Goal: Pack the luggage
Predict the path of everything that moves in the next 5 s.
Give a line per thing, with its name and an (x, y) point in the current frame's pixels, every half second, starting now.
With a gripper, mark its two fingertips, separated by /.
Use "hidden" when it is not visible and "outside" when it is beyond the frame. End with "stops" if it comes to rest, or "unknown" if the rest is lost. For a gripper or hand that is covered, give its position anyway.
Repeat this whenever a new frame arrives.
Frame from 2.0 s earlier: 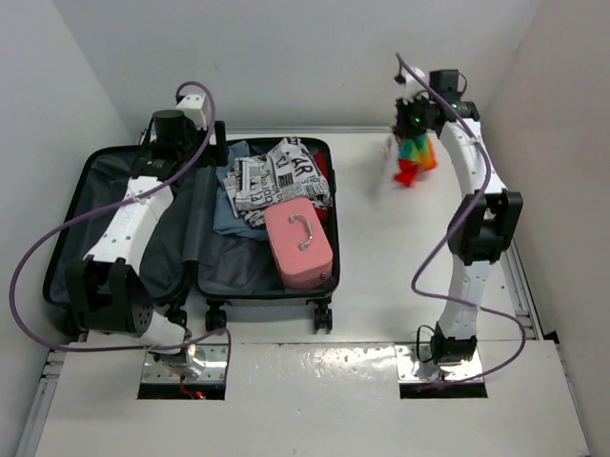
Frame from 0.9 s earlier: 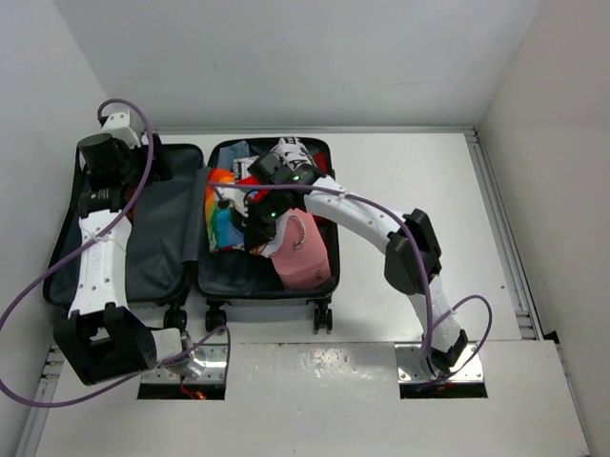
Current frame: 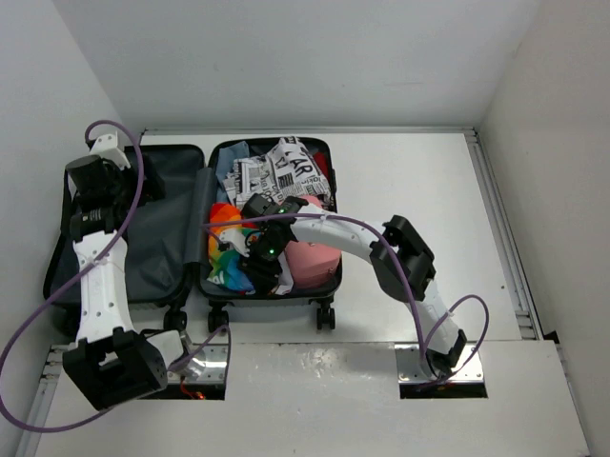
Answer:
rainbow-colored cloth: (243, 250) (240, 248) (245, 248) (245, 248) (245, 248) (245, 248) (242, 247) (244, 247) (251, 243) (255, 241) hidden
gray hard-shell suitcase: (199, 227) (199, 227) (200, 227) (200, 227) (200, 227) (200, 226) (197, 224) (194, 210) (222, 197) (251, 193) (278, 211)
robot's left gripper: (129, 189)/(162, 181) (124, 218)/(159, 207) (112, 266)/(138, 243) (90, 301)/(106, 277) (88, 310)/(105, 286) (84, 311)/(99, 292) (85, 290)/(86, 289) (79, 230)/(82, 228) (117, 193)/(126, 196) (174, 207)/(179, 217) (213, 229)/(219, 251)
robot's right gripper: (261, 293)/(262, 284) (249, 276)/(254, 255) (259, 227)/(271, 196) (272, 208)/(287, 179) (273, 208)/(288, 181) (275, 203)/(291, 177) (279, 201)/(295, 176) (285, 187)/(303, 175) (289, 141)/(293, 162) (274, 123)/(277, 148) (378, 120)/(375, 133)

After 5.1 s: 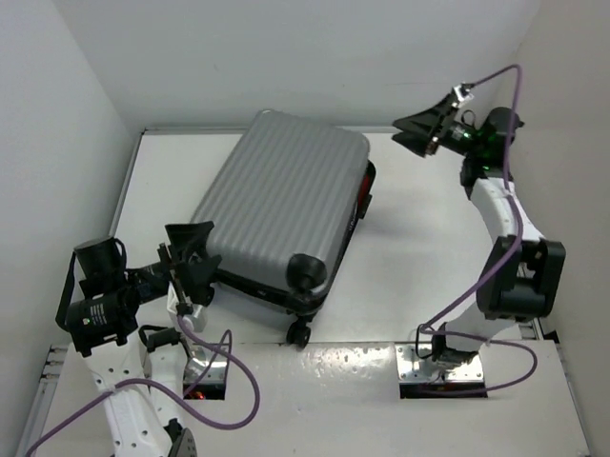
gray hard-shell suitcase: (284, 215) (288, 218) (286, 216) (282, 205) (301, 189) (291, 191) (283, 195) (280, 195) (274, 196) (272, 196) (270, 198)
robot's left gripper: (213, 223)/(221, 254) (164, 159)/(186, 201) (143, 148)/(174, 153) (179, 198)/(208, 206) (217, 205)/(242, 217) (224, 227)/(233, 247) (204, 223)/(210, 238) (201, 216)/(208, 240) (202, 212)/(204, 231) (208, 223)/(208, 231) (202, 229)/(202, 231)
robot's right gripper: (391, 123)/(390, 135) (393, 185)/(400, 189) (364, 233)/(366, 234) (340, 212)/(344, 214) (350, 161)/(360, 169) (350, 174)/(363, 182) (345, 180)/(360, 187) (342, 183)/(357, 190) (339, 187)/(353, 194) (338, 190)/(351, 197) (336, 193)/(351, 200)

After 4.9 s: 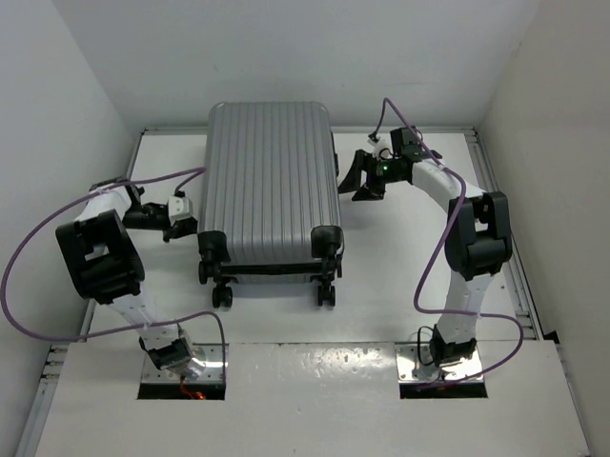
gray hard-shell suitcase: (270, 197) (271, 205) (271, 210) (269, 207) (273, 200) (272, 184) (265, 174) (258, 172) (257, 177) (255, 183) (253, 184)
robot's left gripper: (203, 228)/(203, 230) (200, 246)/(200, 246) (203, 251)/(203, 251) (203, 239)/(203, 239) (205, 223)/(205, 223) (198, 225)/(198, 225) (193, 236)/(193, 236) (193, 242)/(193, 242) (200, 254)/(200, 254) (201, 259)/(201, 259) (195, 254)/(195, 254)
robot's right gripper: (337, 192)/(351, 199) (348, 171)/(359, 177) (346, 217)/(348, 209) (291, 295)/(289, 286) (251, 300)/(248, 285) (222, 276)/(222, 258) (213, 258)/(217, 237) (196, 259)/(204, 232) (235, 237)/(241, 219) (352, 210)/(353, 209) (320, 242)/(322, 241)

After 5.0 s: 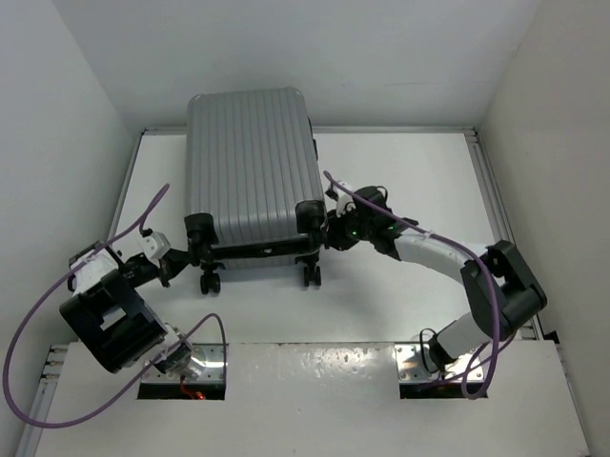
gray hard-shell suitcase: (254, 184) (225, 182) (201, 179) (200, 175) (199, 170) stops
robot's left gripper: (196, 255)/(196, 255) (183, 252)/(183, 252) (207, 261)/(207, 261) (213, 262)/(213, 262) (204, 242)/(212, 269) (182, 204)/(197, 227) (142, 187)/(159, 188) (144, 182)/(166, 183) (151, 188)/(172, 190) (147, 198)/(173, 204) (87, 127)/(101, 122)
robot's right gripper: (323, 241)/(325, 240) (272, 242)/(274, 241) (238, 240)/(241, 239) (235, 237)/(238, 236) (234, 230)/(239, 228) (294, 170)/(300, 168) (323, 120)/(340, 120) (298, 139)/(309, 142) (280, 135)/(294, 137) (295, 159)/(312, 156) (319, 159)/(331, 157)

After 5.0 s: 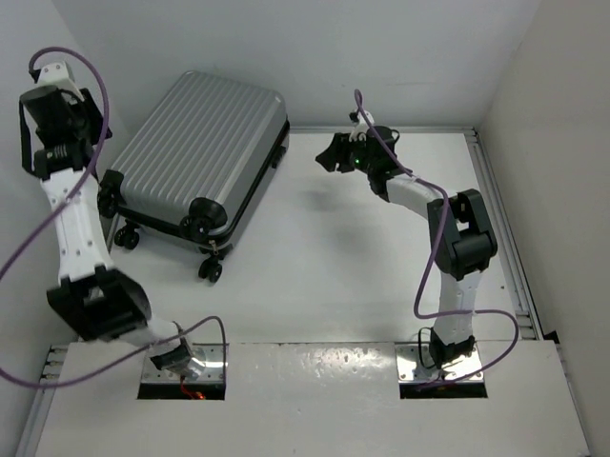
gray hard-shell suitcase: (200, 168) (200, 168) (201, 168) (221, 167) (261, 165) (300, 179) (290, 185) (253, 161) (251, 156) stops
robot's left gripper: (85, 127)/(101, 123) (104, 120)/(116, 118) (132, 119)/(140, 121) (152, 107)/(157, 110) (221, 105)/(223, 108) (251, 154)/(253, 159) (199, 130)/(211, 136) (119, 152)/(136, 151) (123, 168)/(140, 165) (141, 169)/(157, 165) (143, 170)/(159, 166)
robot's right gripper: (318, 157)/(330, 155) (325, 166)/(337, 164) (330, 175)/(342, 173) (333, 182)/(345, 179) (353, 182)/(365, 180) (364, 192)/(371, 191) (333, 236)/(338, 234) (239, 238)/(244, 233) (291, 185)/(294, 181) (371, 122)/(380, 123) (346, 143)/(359, 145)

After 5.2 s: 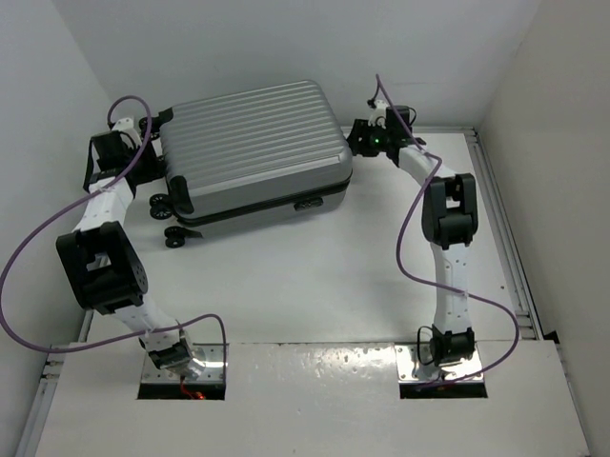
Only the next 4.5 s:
gray hard-shell suitcase: (251, 156) (251, 156) (269, 163) (296, 178) (282, 183) (275, 183) (296, 180) (304, 174) (308, 169) (308, 169)
robot's left gripper: (147, 172)/(163, 169) (146, 174)/(162, 171) (144, 172)/(160, 169) (123, 181)/(136, 181) (169, 256)/(175, 265) (160, 235)/(169, 246) (175, 203)/(181, 212) (198, 183)/(204, 191) (168, 181)/(178, 195) (204, 228)/(209, 244)
robot's right gripper: (340, 150)/(351, 150) (338, 157)/(344, 156) (354, 168)/(356, 168) (401, 200)/(402, 201) (369, 212)/(370, 214) (368, 212)/(369, 213) (396, 207)/(397, 209) (399, 202)/(400, 204) (403, 197)/(404, 199) (401, 197)/(402, 199)

